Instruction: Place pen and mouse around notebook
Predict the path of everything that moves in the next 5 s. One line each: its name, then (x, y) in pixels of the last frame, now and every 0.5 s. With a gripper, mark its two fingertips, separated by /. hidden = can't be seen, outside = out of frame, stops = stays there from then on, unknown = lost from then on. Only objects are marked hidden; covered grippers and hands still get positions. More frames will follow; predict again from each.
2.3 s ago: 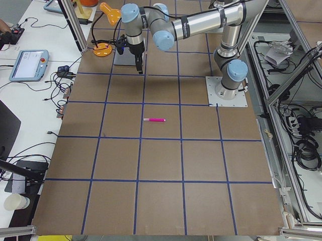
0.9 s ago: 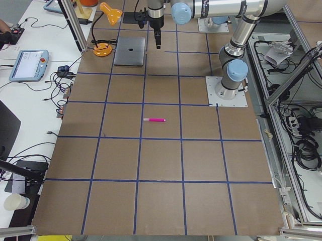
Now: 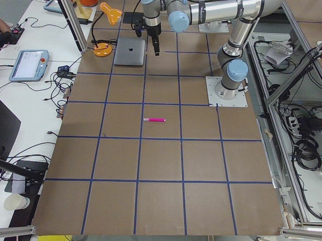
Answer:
pink pen: (154, 120) (154, 120) (154, 120) (154, 120) (154, 120) (154, 120) (154, 121) (153, 117) (149, 108) (146, 99) (144, 85)
white computer mouse: hidden (159, 6) (159, 6) hidden hidden hidden hidden (133, 14) (134, 15) stops
robot's left gripper: (158, 55)/(156, 45) (153, 76)/(150, 65) (152, 100)/(151, 88) (151, 116)/(152, 104) (152, 124)/(153, 112) (153, 125)/(153, 115) (153, 124)/(154, 118) (153, 122)/(153, 120) (150, 119)/(150, 117) (144, 104)/(144, 102) (144, 87)/(143, 85)
robot's right gripper: (155, 3)/outside (158, 7)/(157, 2) (160, 8)/(160, 3) (160, 8)/(160, 3) (158, 5)/(158, 1) (144, 0)/outside (134, 12)/(134, 8) (135, 18)/(136, 13) (135, 12)/(135, 5) outside outside

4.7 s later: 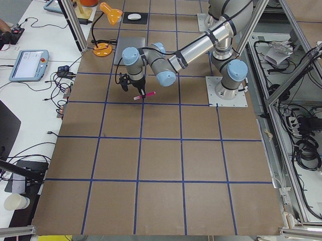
pink pen: (144, 95) (144, 77) (147, 67) (150, 58) (152, 50) (156, 50) (157, 50) stops
robot's left gripper: (144, 97)/(143, 95) (144, 79)/(143, 77) (148, 65)/(146, 64) (149, 55)/(148, 55) (154, 51)/(152, 51) (157, 51)/(155, 51) (160, 51)/(158, 50) (160, 51)/(158, 51) (161, 52)/(156, 52) (159, 54)/(150, 51) (148, 55)/(142, 47)

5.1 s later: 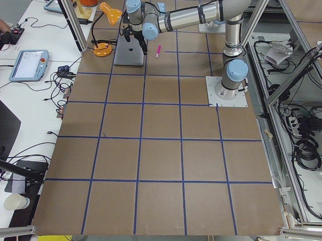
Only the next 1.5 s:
robot's left gripper: (146, 55)/(142, 46) (145, 56)/(144, 46) (149, 53)/(149, 43) (152, 51)/(152, 41)

